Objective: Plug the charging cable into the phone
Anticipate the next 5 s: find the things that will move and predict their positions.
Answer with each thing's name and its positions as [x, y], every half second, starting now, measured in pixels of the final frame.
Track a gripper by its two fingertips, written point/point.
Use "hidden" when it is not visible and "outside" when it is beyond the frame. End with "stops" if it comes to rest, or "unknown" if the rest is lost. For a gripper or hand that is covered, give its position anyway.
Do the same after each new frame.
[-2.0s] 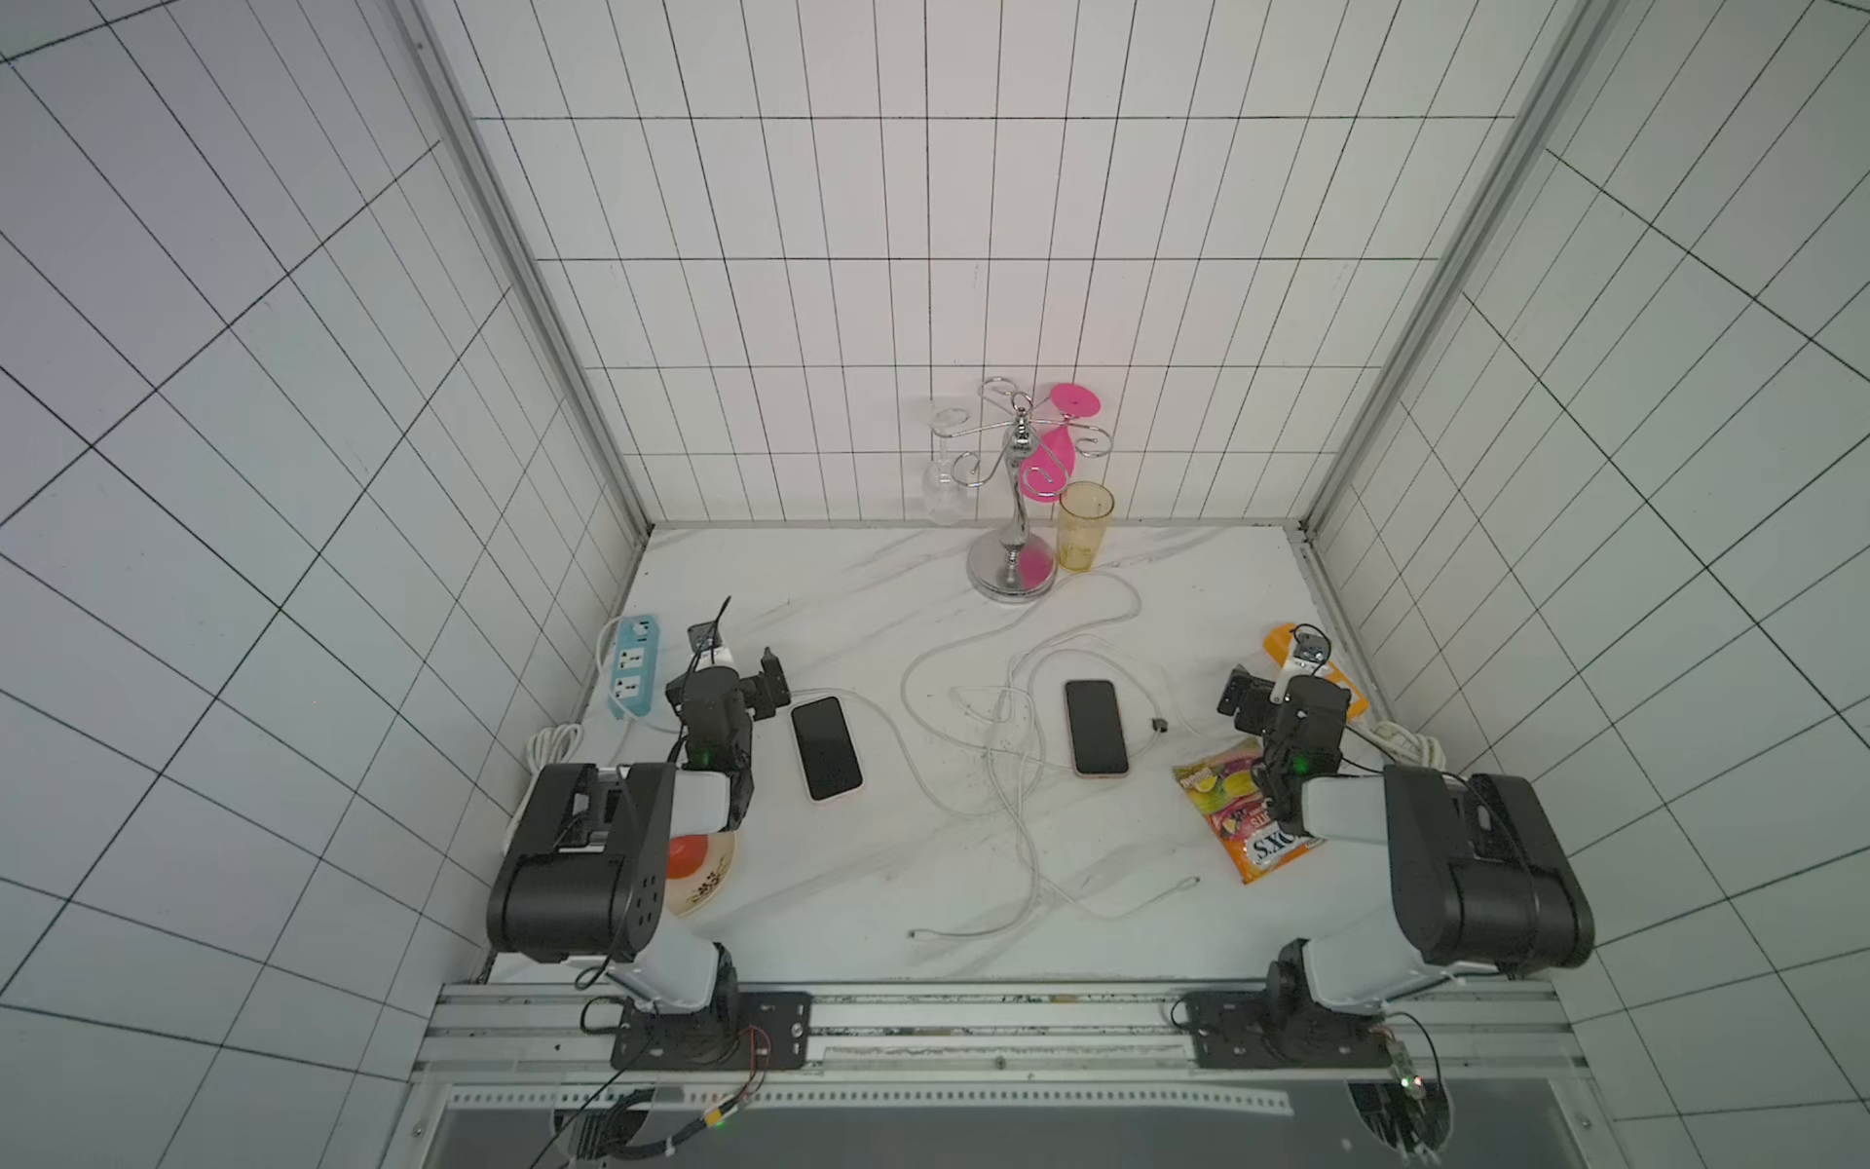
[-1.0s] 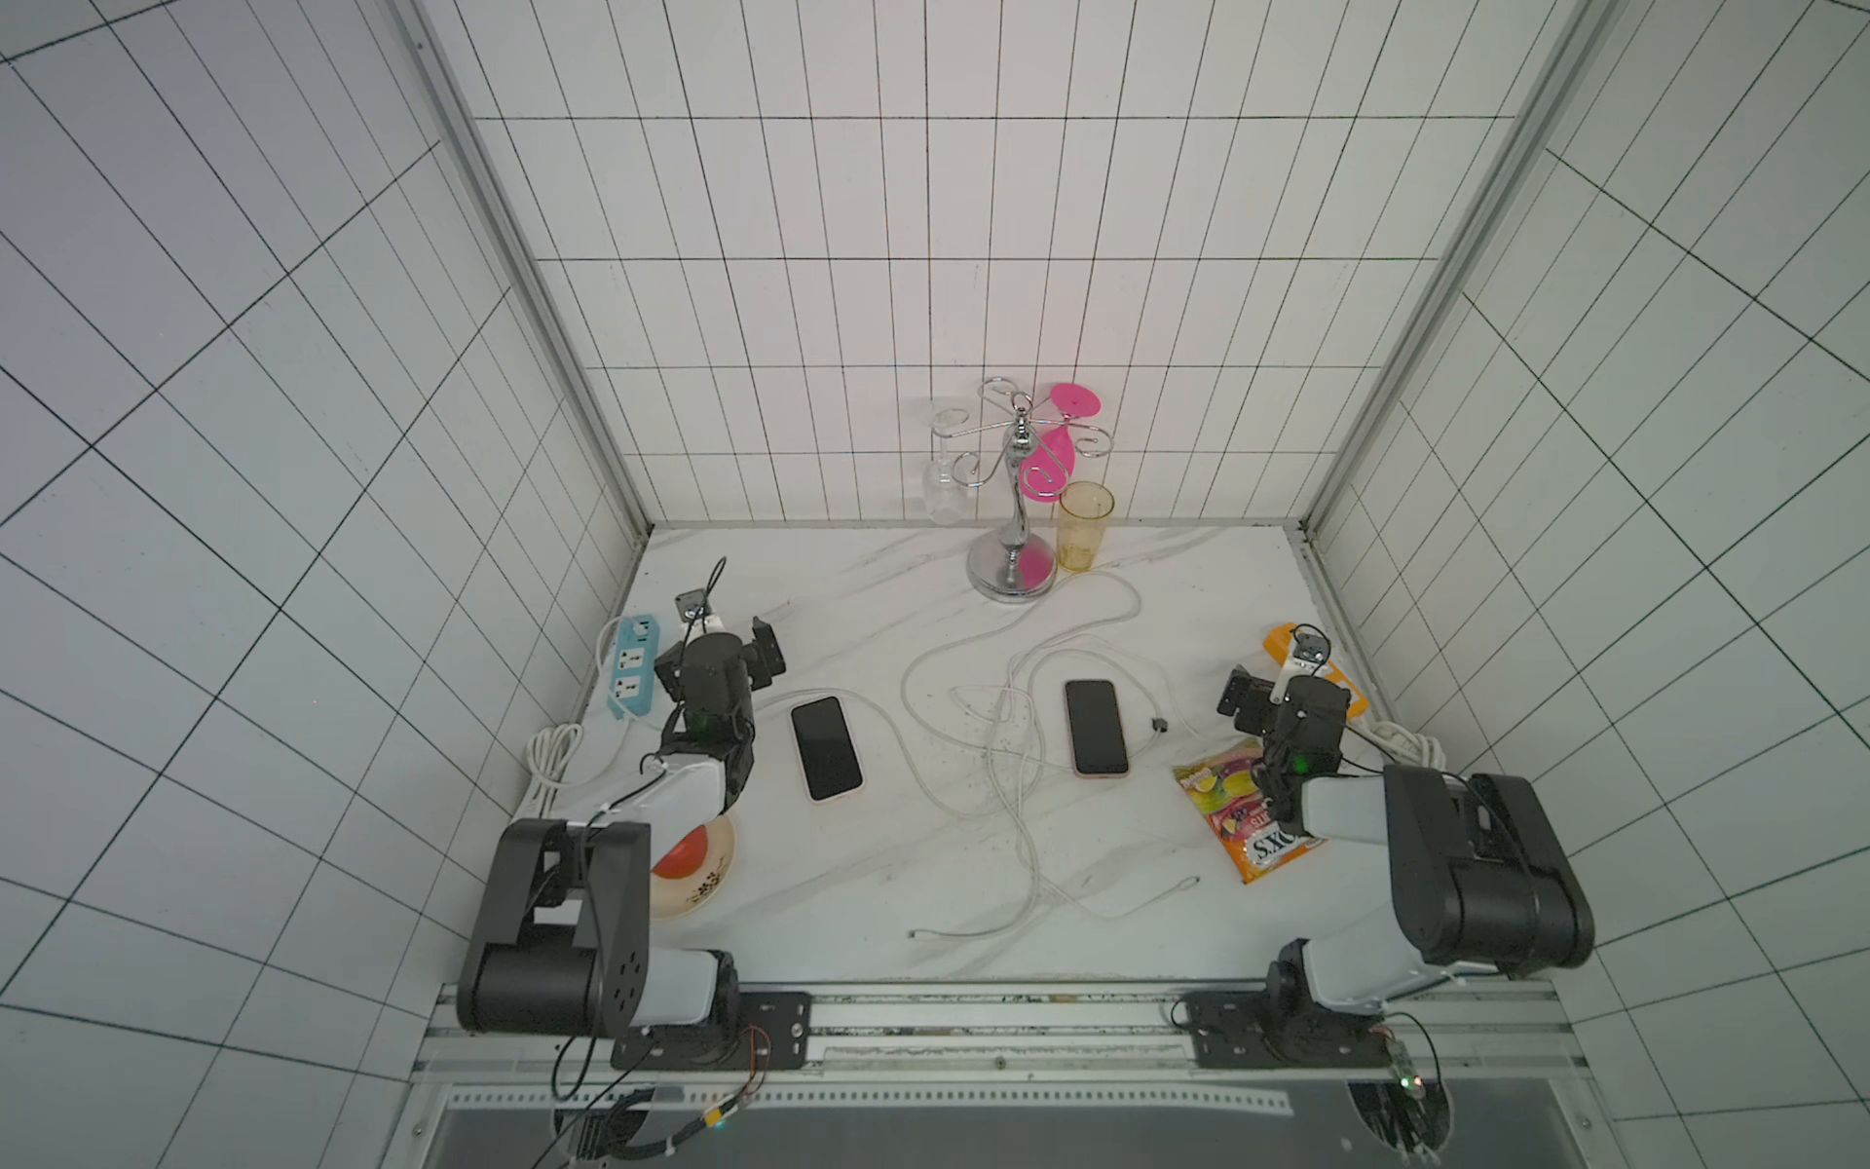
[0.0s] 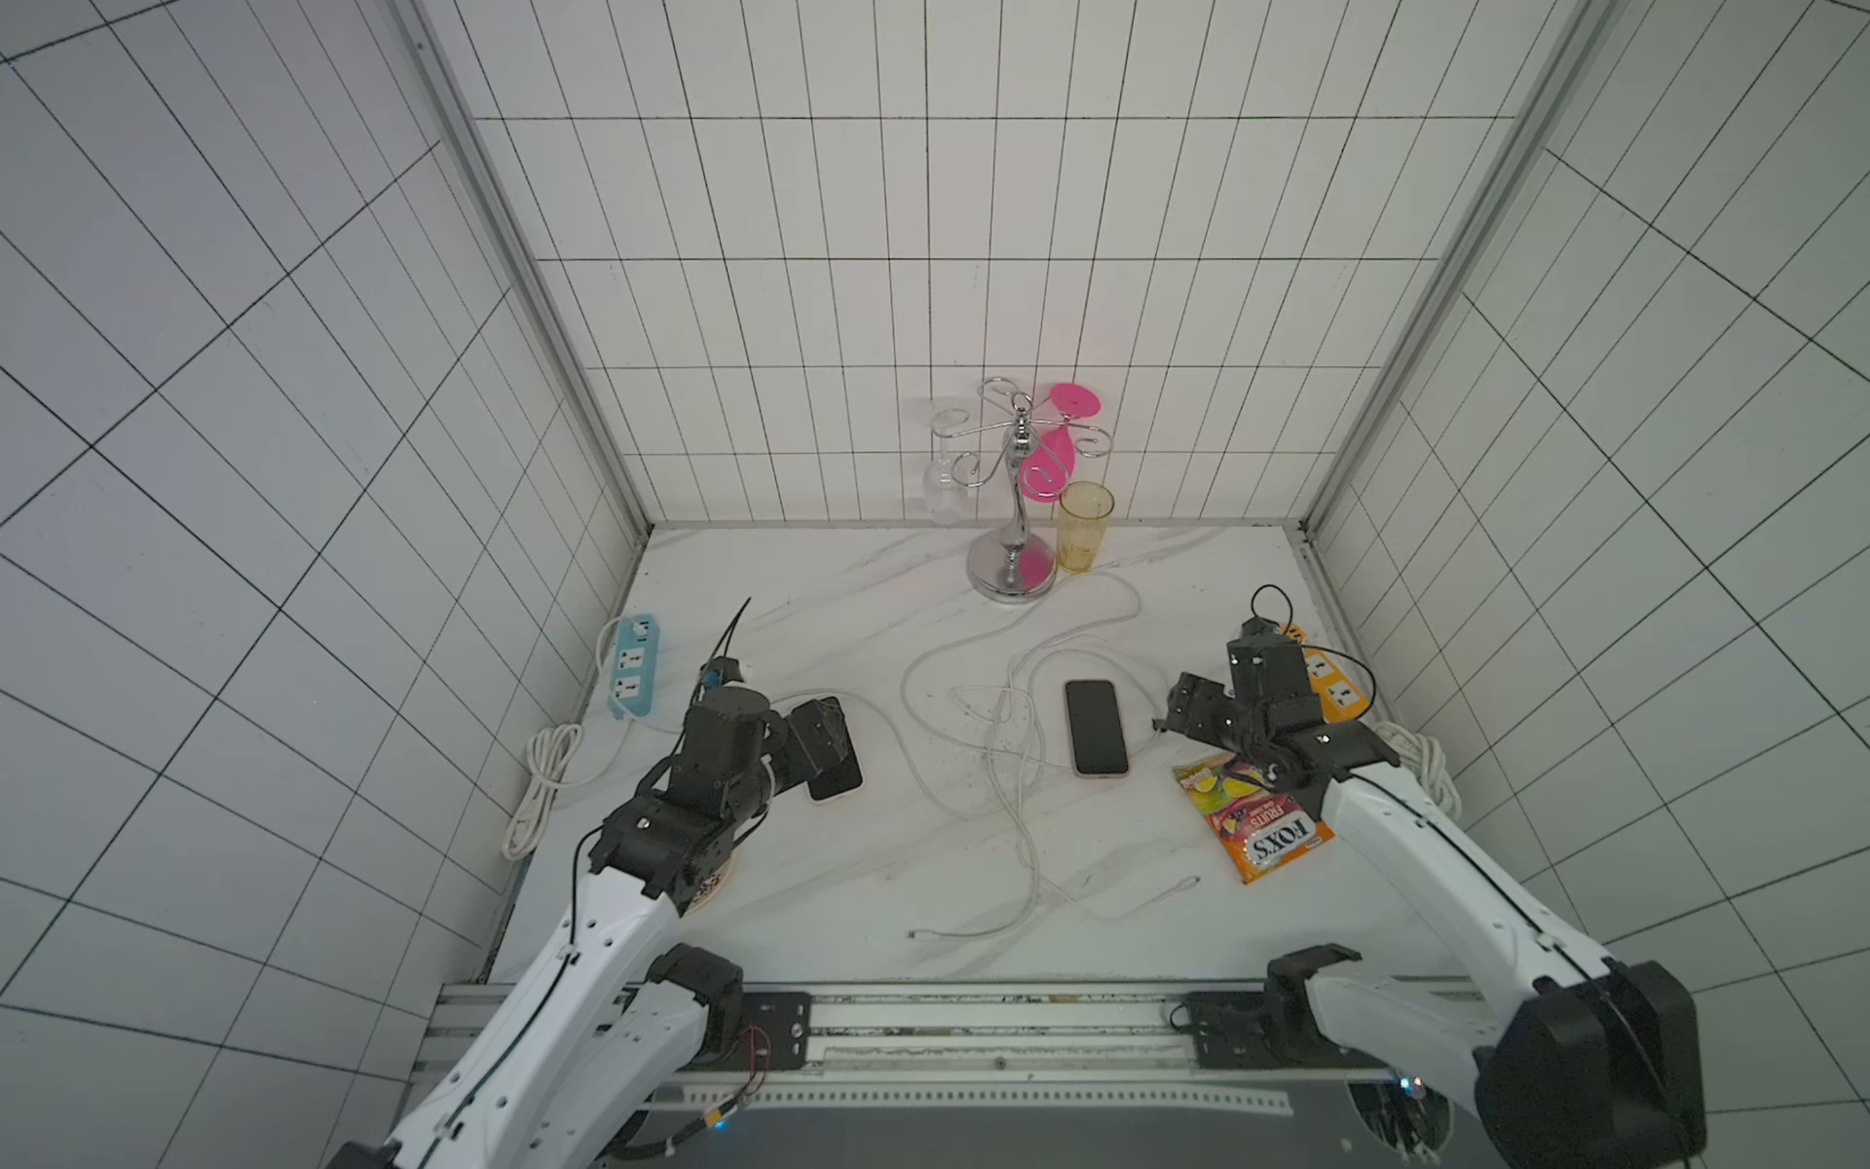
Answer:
robot's left gripper: [773, 748]/[837, 714] [815, 802]/[882, 776] [798, 809]/[866, 782] [793, 815]/[861, 787] [792, 817]/[860, 788] [793, 818]/[861, 789] [865, 752]/[924, 734] [981, 736]/[1035, 734] [1032, 740]/[1067, 738] [1048, 738]/[1052, 737] [1044, 747]/[1048, 748]
robot's right gripper: [1173, 694]/[1233, 712] [1127, 791]/[1186, 804] [1137, 854]/[1197, 887] [1131, 874]/[1175, 908] [1136, 884]/[1159, 905] [1143, 852]/[1144, 853] [1086, 760]/[1087, 760] [1059, 779]/[1060, 778] [1055, 780]/[1056, 779] [1057, 780]/[1057, 779] [1049, 813]/[1062, 770]

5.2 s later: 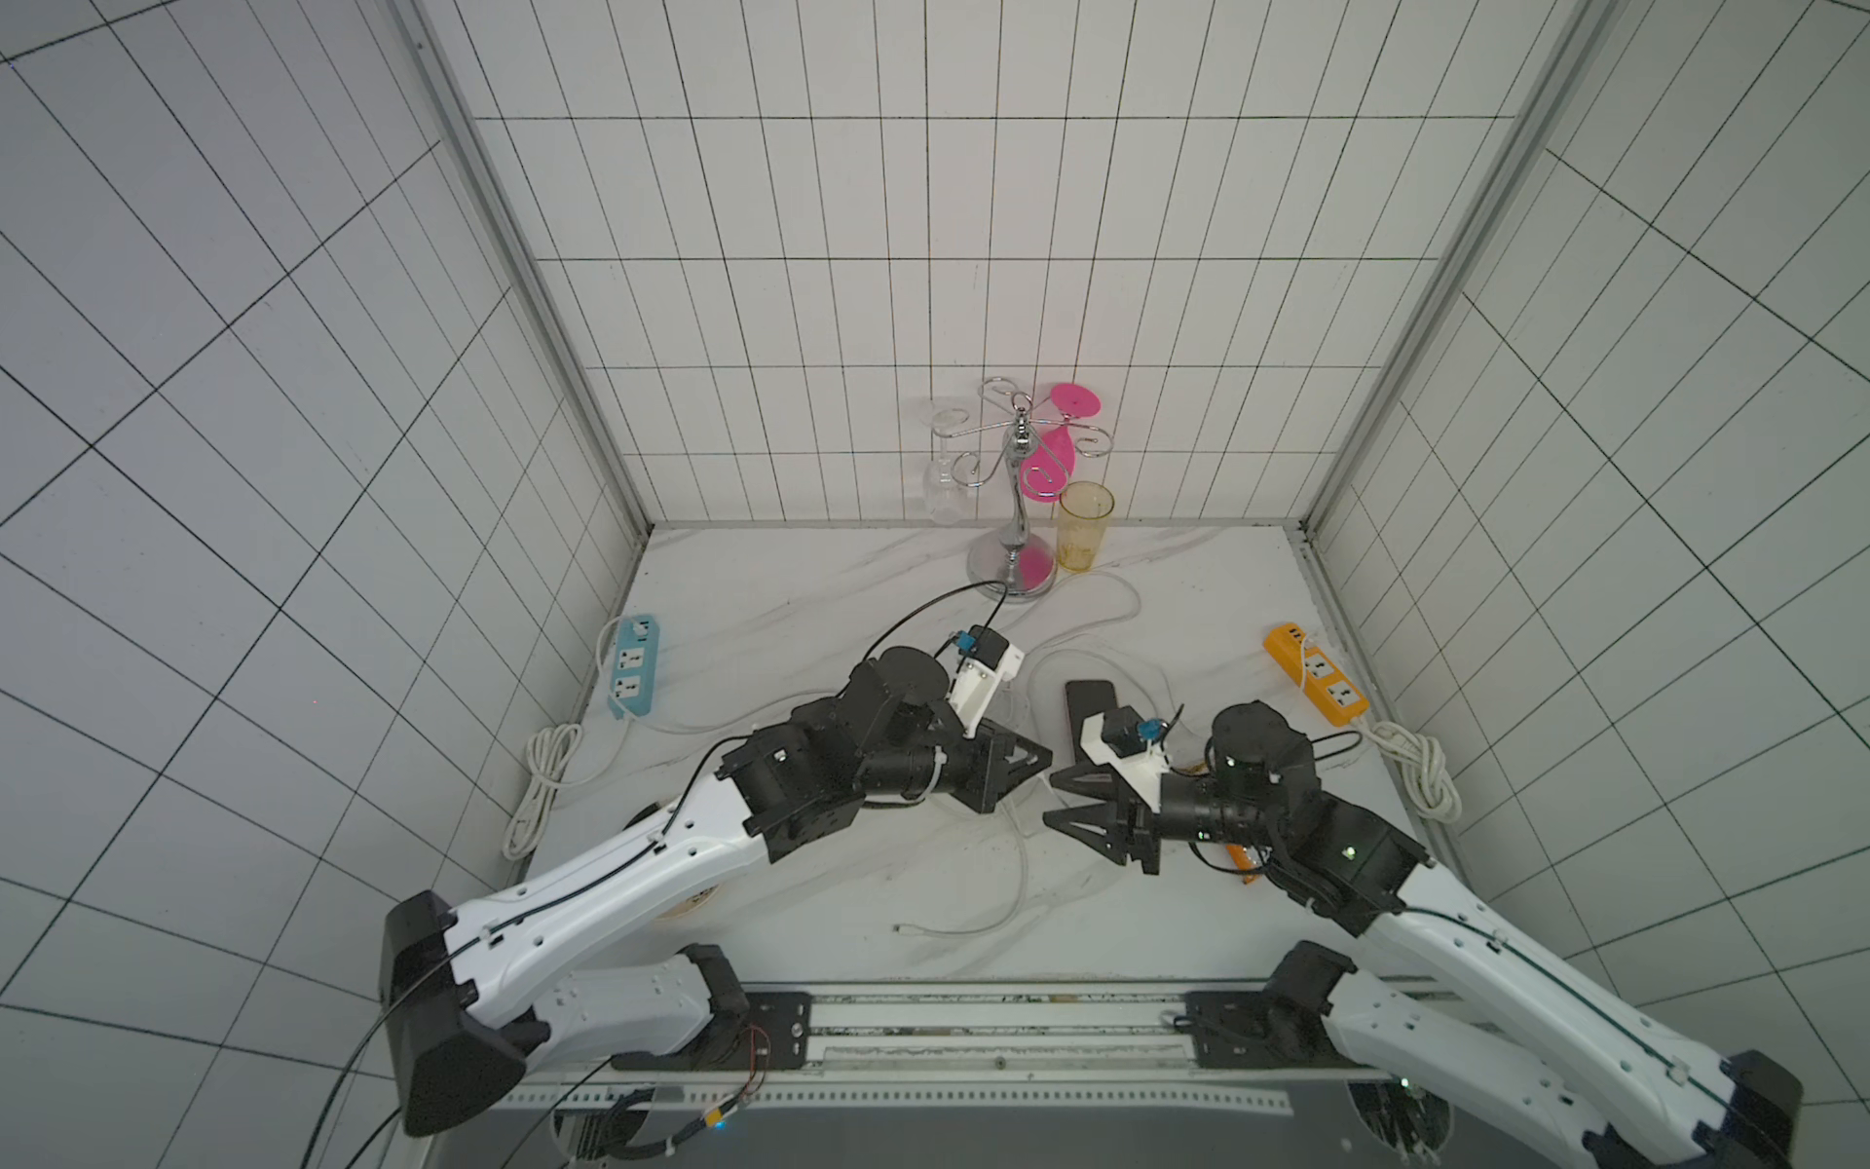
robot's left gripper: [1044, 756]/[1048, 758] [1048, 771]/[1051, 773] [1049, 772]/[1052, 775] [1048, 782]/[1051, 784] [1050, 782]/[1053, 784] [1048, 780]/[1054, 785] [932, 685]/[989, 676] [1035, 674]/[1098, 669] [1054, 727]/[1121, 725] [1067, 726]/[1136, 724] [1063, 728]/[1123, 733]
robot's right gripper: [1043, 817]/[1049, 782] [1034, 810]/[1035, 798] [1039, 811]/[1039, 794] [1035, 819]/[1035, 806] [1031, 819]/[1030, 808] [1030, 817]/[1030, 814] [1062, 789]/[1063, 787] [1157, 782]/[1159, 782] [1172, 796]/[1175, 796] stops

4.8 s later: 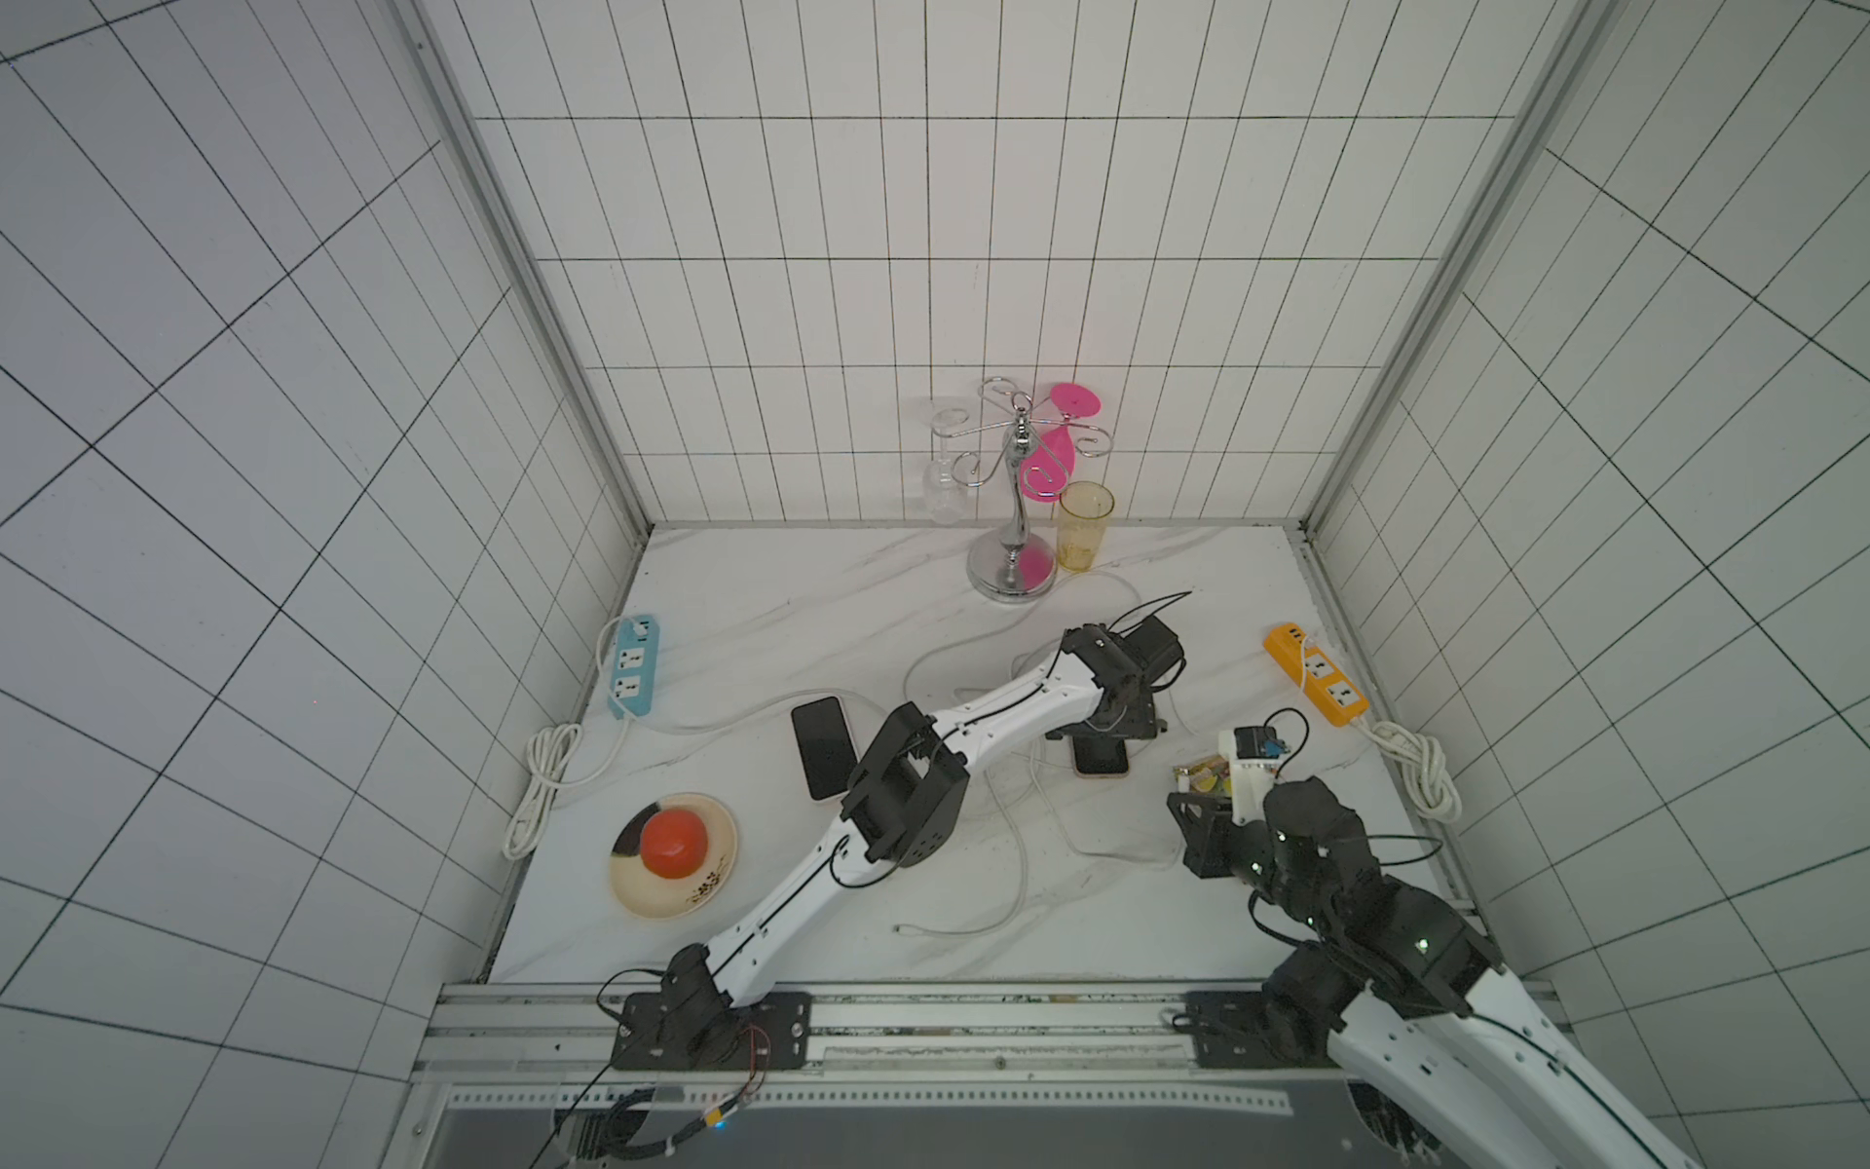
black phone with pink edge: [1096, 725] [1058, 733] [1026, 734] [1028, 734] [1029, 719] [1031, 683] [1032, 693] stops
white charging cable: [1026, 754] [1012, 752] [996, 748] [996, 748] [994, 750] [988, 754] stops
robot's left gripper: [1068, 727]/[1136, 727] [1047, 732]/[1102, 740] [996, 734]/[1055, 736] [1003, 731]/[1054, 730] [1003, 723]/[1048, 720] [1005, 670]/[1057, 660] [1007, 685]/[1061, 672] stops
robot's right gripper: [1169, 798]/[1172, 798] [1165, 796]/[1167, 796] [1161, 792]/[1163, 792] [1160, 793]/[1162, 793] [1142, 803]/[1145, 803] [1108, 816]/[1110, 815] [1069, 810]/[1071, 808] [1046, 798]/[1048, 797] stops

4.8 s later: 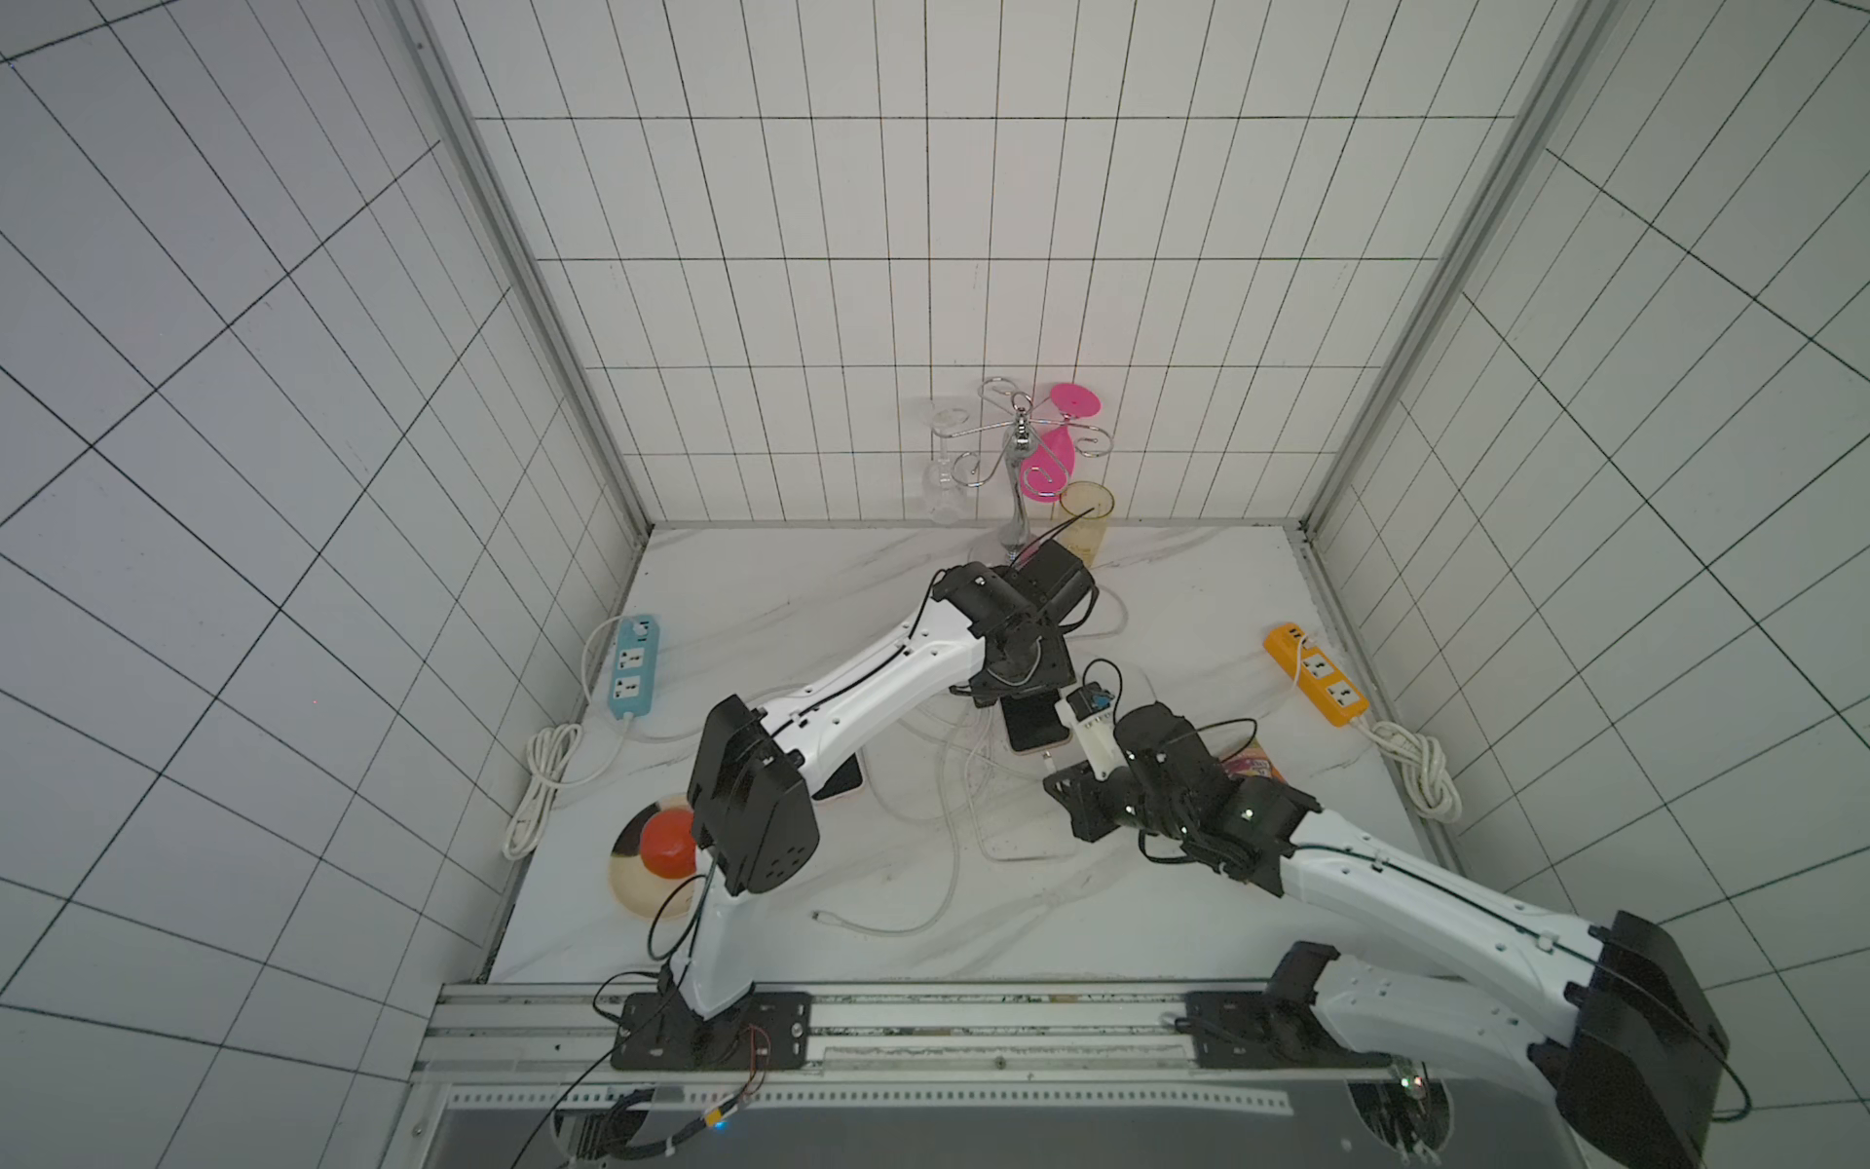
black phone with pink edge: [1028, 701] [1032, 701] [1036, 701] [1039, 701] [1040, 701] [1038, 701] [1037, 704] [1034, 704] [1028, 710] [1023, 728] [973, 804]
robot's left gripper: [1002, 690]/[1056, 676] [1004, 691]/[1058, 677] [1007, 691]/[1061, 678] [1009, 692]/[1063, 678] [1011, 692]/[1064, 678] [1011, 692]/[1064, 678] [1007, 694]/[1059, 678] [1004, 695]/[1057, 679] [997, 698]/[1050, 684] [996, 715]/[1049, 703] [947, 795]/[997, 787]

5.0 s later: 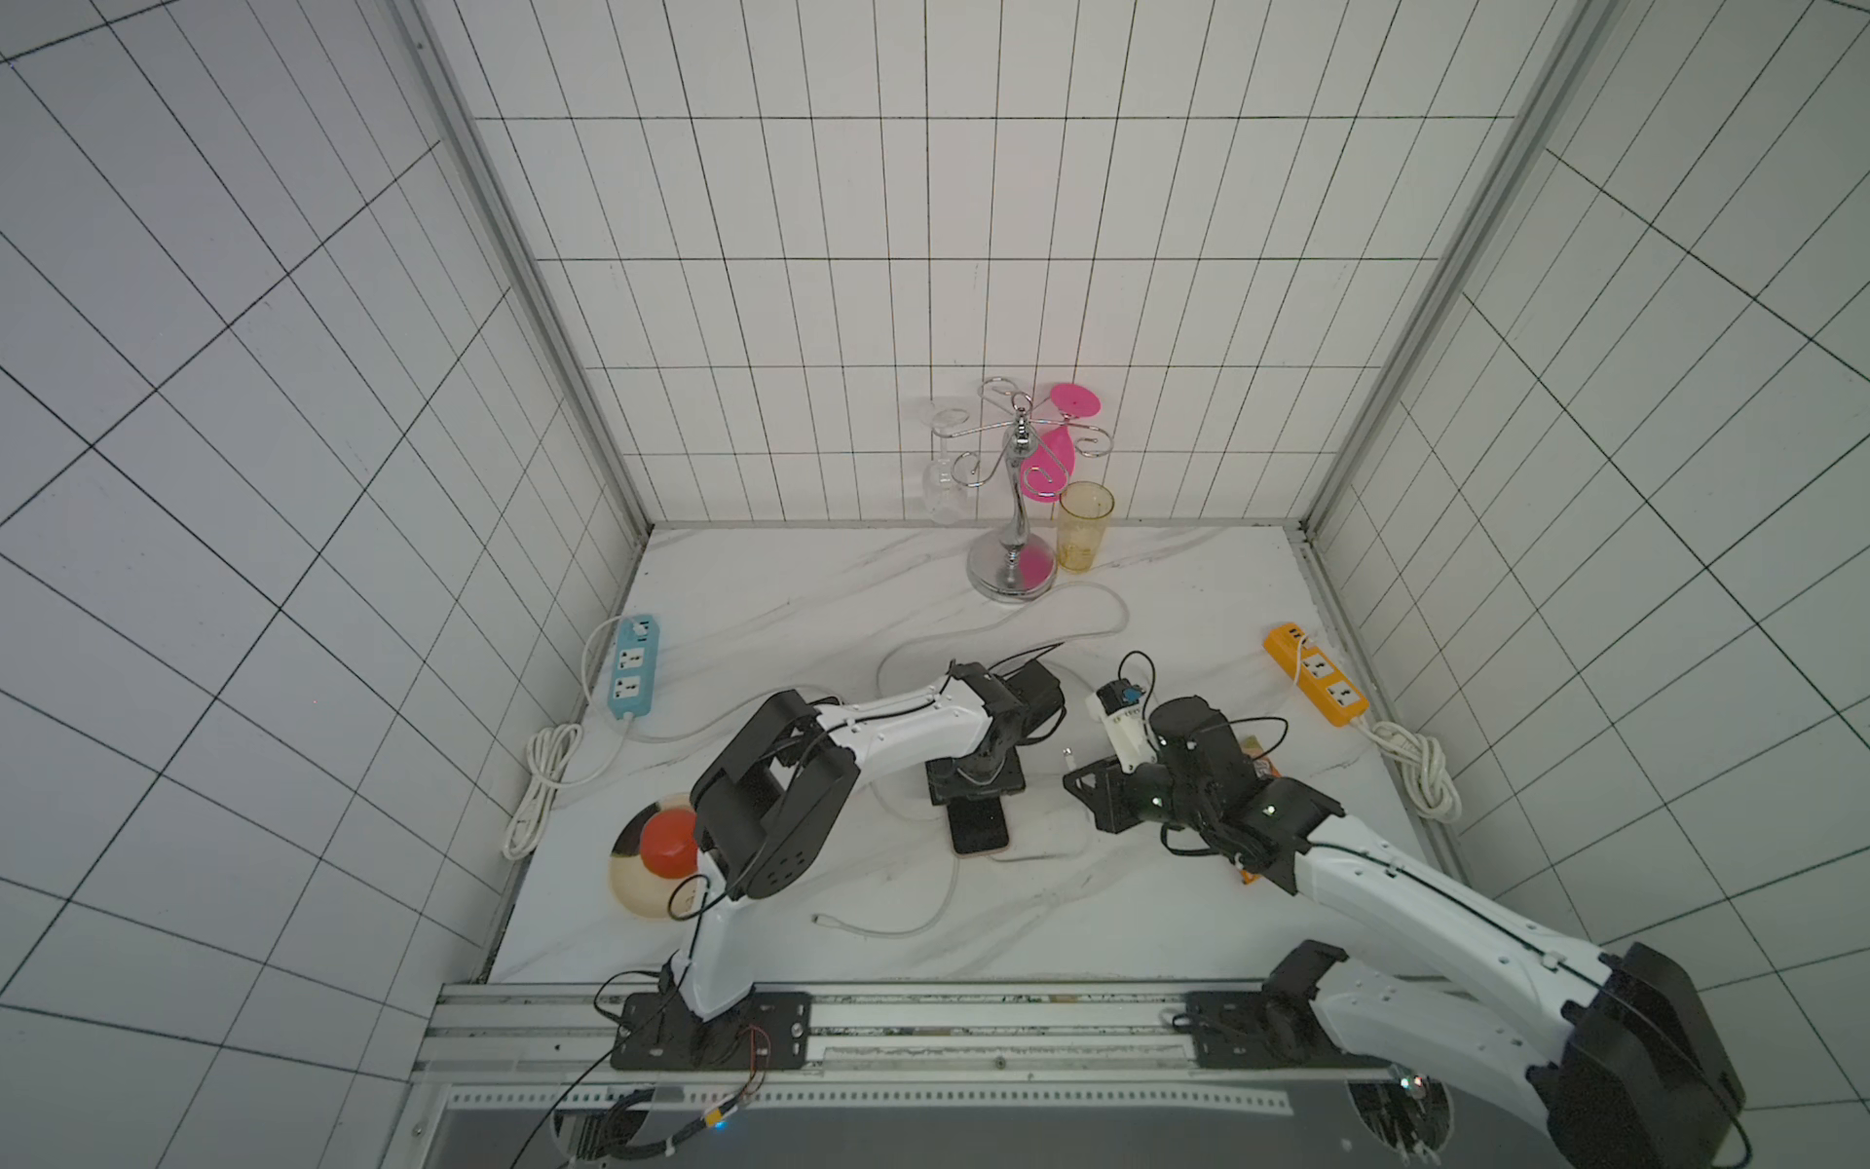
black phone with pink edge: [973, 804] [975, 804] [977, 802] [978, 790] [973, 736] [974, 726] [973, 725] [973, 725] [971, 722] [964, 711] [960, 704]
robot's left gripper: [947, 795]/[997, 787] [941, 793]/[1004, 781] [948, 774]/[1001, 766] [944, 772]/[997, 764] [945, 724]/[999, 706] [949, 733]/[962, 728] [944, 712]/[1008, 692] [942, 723]/[1004, 701] [940, 734]/[994, 714] [942, 726]/[989, 707] [933, 696]/[985, 672]
robot's right gripper: [1064, 780]/[1065, 780] [1064, 783]/[1066, 782] [1064, 784]/[1066, 783] [1065, 788]/[1067, 788] [1048, 812]/[1050, 811] [1048, 815]/[1050, 814] [1050, 818]/[1051, 817] [1051, 817]/[1053, 816] [1052, 820]/[1054, 819] [1051, 821]/[1052, 820] [1034, 821]/[1036, 820]

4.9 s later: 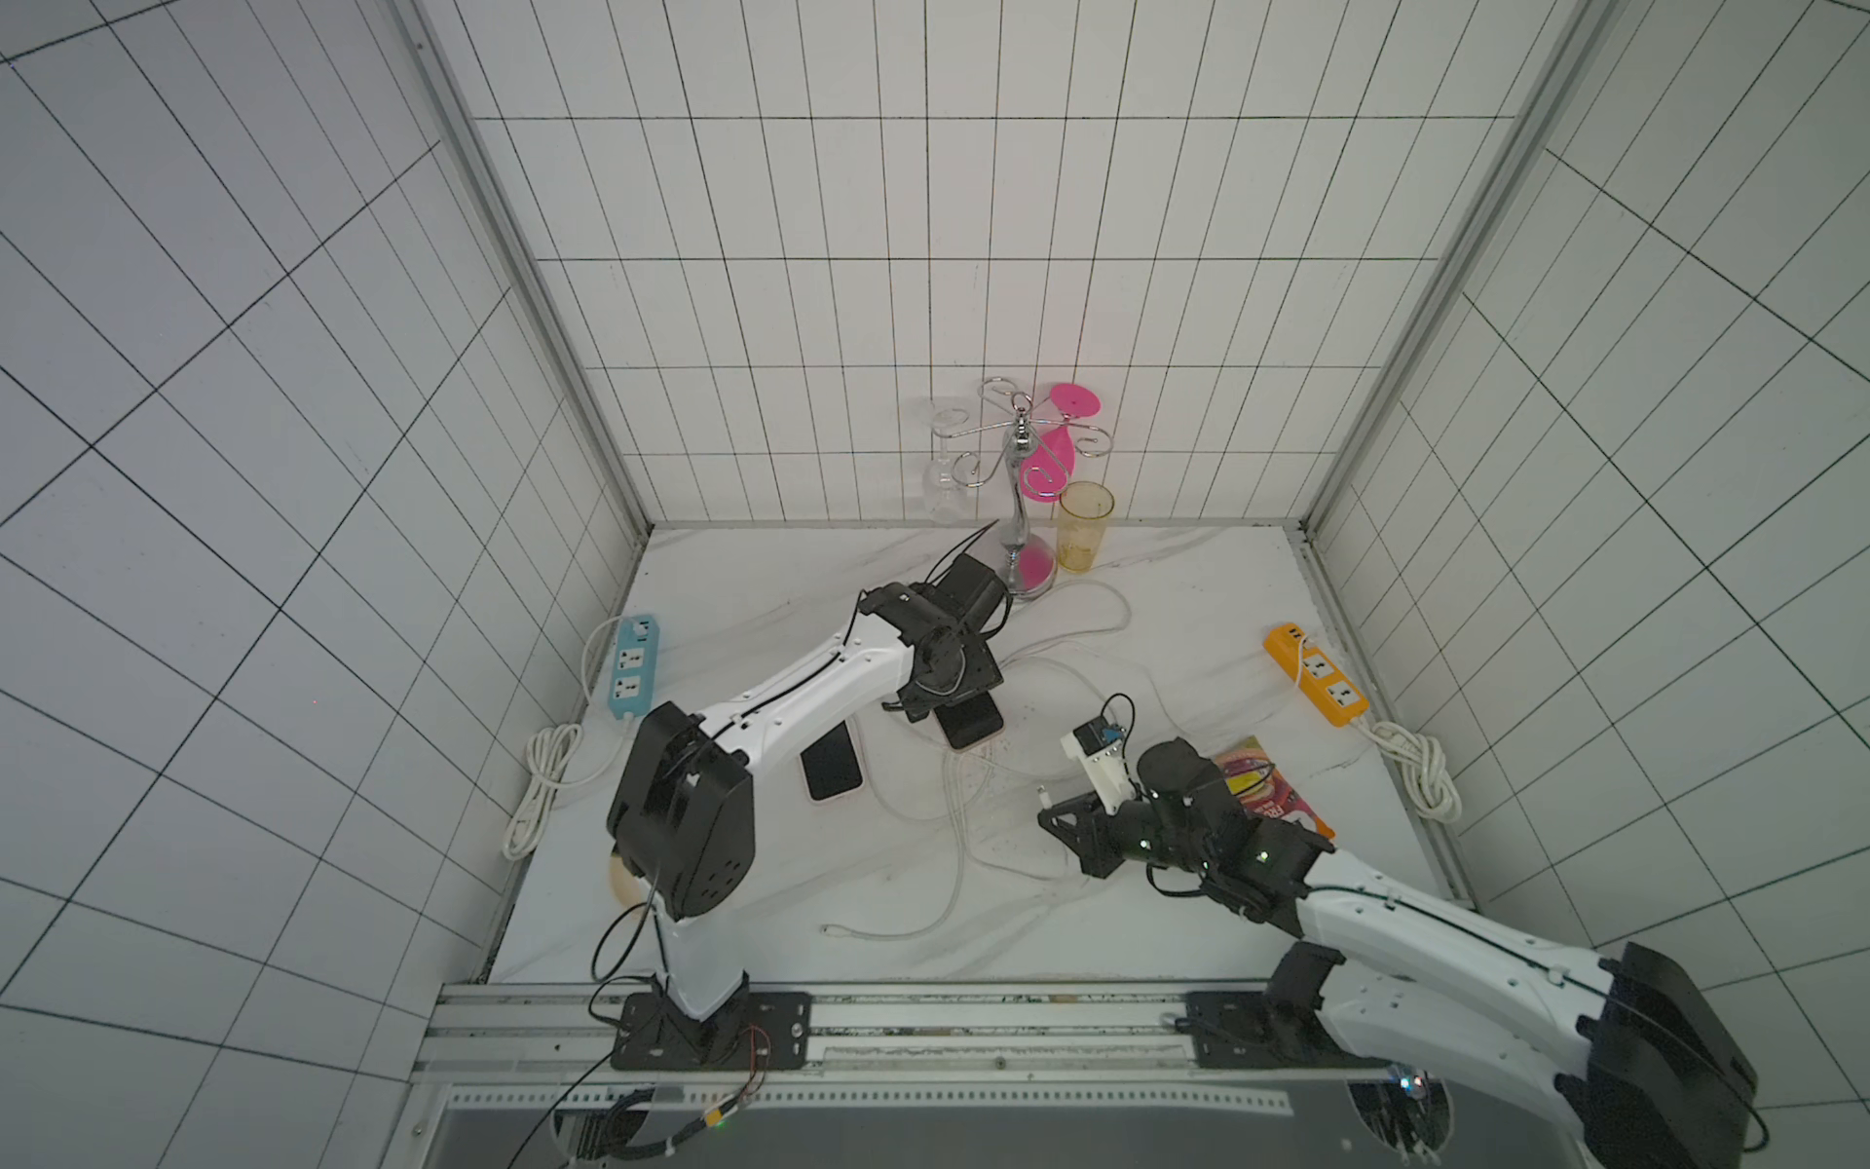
black phone with pink edge: [958, 701] [968, 712] [977, 723] [979, 731] stops
robot's left gripper: [931, 702]/[983, 680] [947, 715]/[1003, 694] [950, 716]/[1006, 695] [952, 723]/[1009, 702] stops
robot's right gripper: [1037, 820]/[1039, 818] [1009, 805]/[1010, 804] [1007, 815]/[1008, 814] [1001, 811]/[1003, 810] [1000, 814]/[1001, 813] stops

